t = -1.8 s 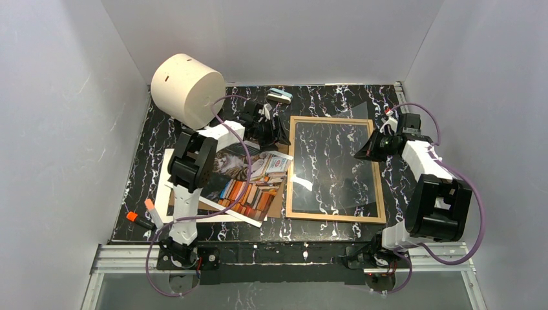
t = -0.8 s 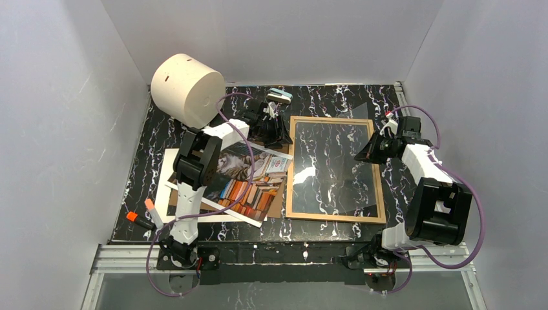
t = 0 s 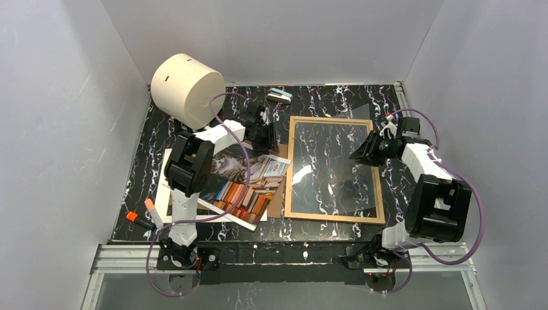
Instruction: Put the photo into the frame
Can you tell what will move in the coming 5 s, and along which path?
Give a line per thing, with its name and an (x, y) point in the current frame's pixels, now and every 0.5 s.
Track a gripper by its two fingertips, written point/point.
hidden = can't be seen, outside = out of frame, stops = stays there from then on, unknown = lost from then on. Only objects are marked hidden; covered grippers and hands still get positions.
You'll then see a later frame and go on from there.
wooden picture frame: (334, 170) (334, 170) (334, 170) (334, 170) (334, 170) (339, 167) (342, 166) (342, 166) (338, 165) (328, 162) (318, 159)
clear plastic sheet: (332, 164) (333, 164) (334, 164) (334, 164) (335, 164) (339, 154) (343, 144) (347, 136) (349, 137) (344, 134) (339, 130)
photo of cat and books: (232, 178) (223, 179) (216, 181) stops
white mat border: (214, 185) (200, 190) (188, 194) stops
black marker with orange cap: (140, 221) (131, 226) (123, 230) stops
grey marker with peach cap: (154, 213) (142, 219) (131, 224) stops
robot's left gripper: (270, 153)/(277, 151) (243, 161)/(253, 157) (260, 157)/(272, 153) (280, 153)/(291, 151) (291, 152)/(293, 151) (298, 134)/(299, 134) (278, 135)/(279, 134) (297, 154)/(307, 154) (295, 161)/(301, 162) (302, 154)/(303, 154) (275, 152)/(276, 152)
robot's right gripper: (350, 156)/(355, 160) (353, 156)/(357, 160) (361, 156)/(364, 157) (365, 155)/(367, 155) (365, 155)/(366, 156) (362, 142)/(362, 142) (357, 128)/(357, 128) (371, 115)/(371, 115) (373, 120)/(374, 120) (373, 119)/(373, 119) (362, 105)/(362, 105)

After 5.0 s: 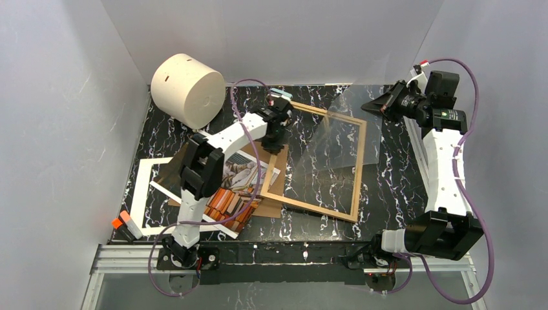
wooden picture frame: (318, 159) (299, 159) (295, 165) stops
clear plastic sheet: (339, 130) (313, 132) (302, 137) (296, 143) (295, 149) (295, 160) stops
robot's left gripper: (276, 152)/(277, 152) (254, 163)/(255, 163) (242, 160)/(254, 158) (245, 155)/(252, 152) (247, 162)/(254, 159) (249, 161)/(254, 159) stops
robot's right gripper: (362, 106)/(362, 106) (318, 116)/(318, 116) (307, 121)/(307, 121) (297, 125)/(297, 125) (299, 132)/(299, 132) (311, 152)/(318, 160) (315, 162)/(317, 163) (318, 167)/(318, 167) (319, 164)/(319, 164) stops

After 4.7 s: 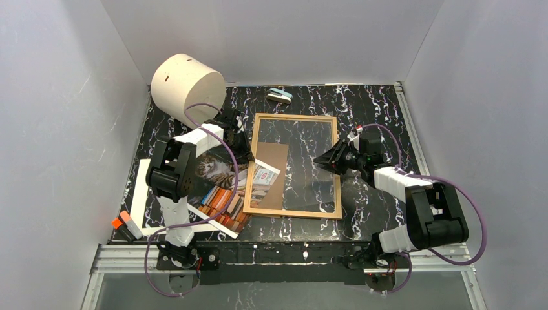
clear plastic sheet: (295, 164) (294, 162) (292, 160) (290, 157) (289, 155) (289, 154) (289, 153) (288, 151) (285, 149) (286, 154) (289, 161)
robot's right gripper: (314, 159)/(318, 164) (315, 162)/(315, 162) (311, 155)/(311, 155) (305, 153)/(305, 153) (303, 151)/(303, 151) (301, 151)/(301, 151) (300, 149)/(300, 149) (297, 147)/(297, 147) (292, 145)/(292, 145) (292, 149)/(301, 151) (300, 151)/(307, 155)

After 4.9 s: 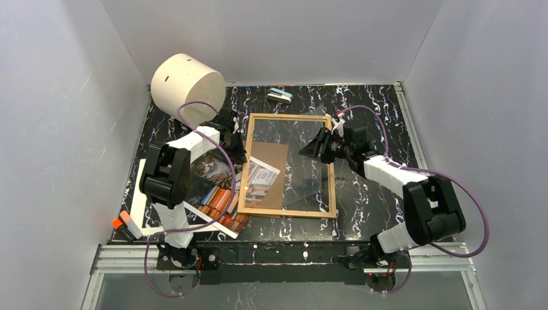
robot's right gripper: (300, 151)/(307, 155) (302, 158)/(306, 160) (302, 159)/(305, 161) (302, 160)/(305, 161) (302, 160)/(305, 162) (304, 158)/(315, 164) (326, 157)/(340, 165) (324, 166)/(340, 174) (325, 165)/(338, 172) (272, 181)/(279, 181) (250, 197)/(253, 197)

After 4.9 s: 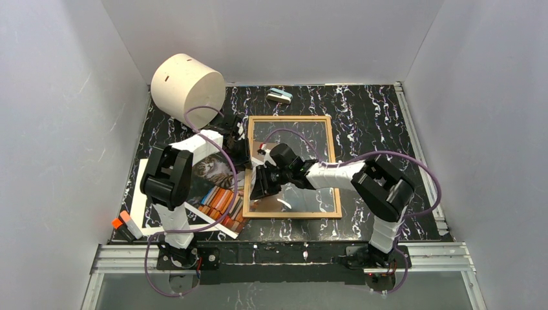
robot's left gripper: (248, 169)/(252, 168) (248, 170)/(252, 168) (248, 170)/(252, 169) (246, 172)/(253, 169) (251, 172)/(258, 169) (248, 163)/(261, 159) (232, 165)/(244, 160) (242, 164)/(252, 159) (246, 173)/(255, 169) (249, 179)/(255, 176) (249, 180)/(256, 177)
robot's right gripper: (250, 197)/(254, 197) (249, 198)/(251, 198) (252, 196)/(253, 196) (248, 182)/(252, 183) (302, 146)/(310, 150) (307, 153)/(317, 158) (276, 150)/(285, 153) (295, 158)/(304, 160) (311, 199)/(316, 200) (314, 203)/(317, 204) (318, 204)/(321, 204)

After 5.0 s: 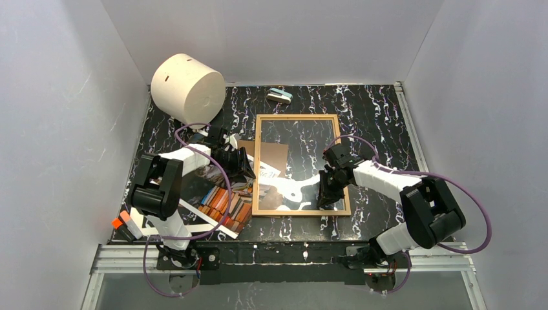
wooden picture frame: (300, 164) (300, 164) (300, 164) (300, 164) (304, 164) (315, 163) (321, 162) stops
clear plastic sheet: (300, 164) (300, 164) (300, 164) (300, 164) (304, 164) (315, 163) (321, 162) stops
robot's left gripper: (249, 180)/(256, 177) (249, 178)/(256, 174) (240, 168)/(247, 165) (213, 185)/(221, 180) (209, 191)/(216, 187) (207, 191)/(215, 187) (196, 192)/(211, 184) (185, 210)/(204, 194) (166, 181)/(181, 169) (190, 174)/(201, 165) (195, 187)/(206, 177)
robot's right gripper: (318, 204)/(321, 204) (311, 185)/(318, 186) (273, 147)/(280, 149) (239, 166)/(246, 168) (250, 164)/(258, 165) (266, 157)/(274, 159) (257, 162)/(267, 162) (242, 186)/(253, 184) (257, 170)/(267, 169) (255, 177)/(267, 177) (250, 217)/(265, 221)

